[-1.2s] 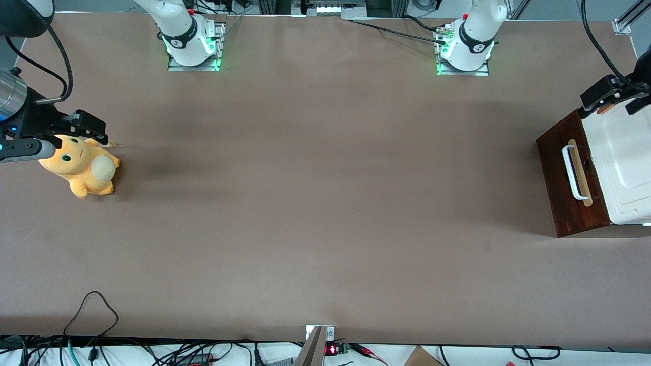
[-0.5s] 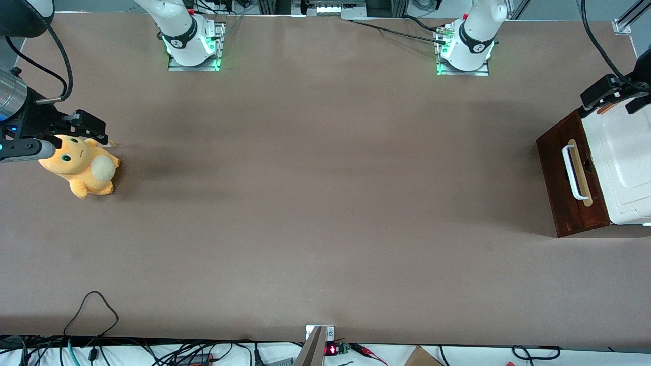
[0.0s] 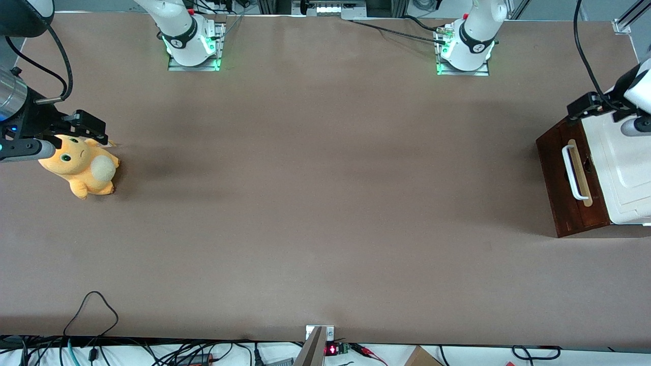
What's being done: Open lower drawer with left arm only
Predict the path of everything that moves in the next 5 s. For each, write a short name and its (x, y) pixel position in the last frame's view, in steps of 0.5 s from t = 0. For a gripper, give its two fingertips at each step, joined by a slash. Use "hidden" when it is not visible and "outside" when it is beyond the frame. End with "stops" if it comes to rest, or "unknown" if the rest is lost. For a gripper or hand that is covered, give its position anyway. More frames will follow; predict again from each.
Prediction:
gripper: (568, 121)/(611, 119) (576, 139)/(626, 130) (565, 151)/(604, 142) (554, 162)/(586, 158) (554, 157)/(585, 154) (557, 165)/(582, 160) (564, 169)/(585, 162) (572, 168)/(582, 165) stops

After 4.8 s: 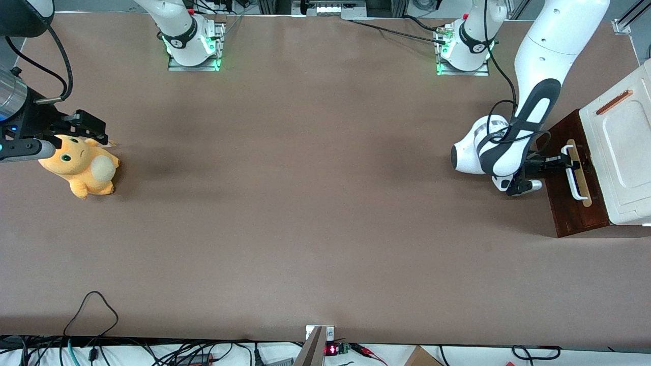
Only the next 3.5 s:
dark wooden drawer with white handle: (605, 173) (588, 174) (574, 175) (566, 175) stops
gripper: (576, 167)/(581, 166) (557, 169)/(562, 168) (538, 170)/(542, 169) (532, 171)/(537, 170) (505, 172)/(529, 166) (497, 149)/(536, 141) (517, 120)/(557, 118) (534, 114)/(575, 115)

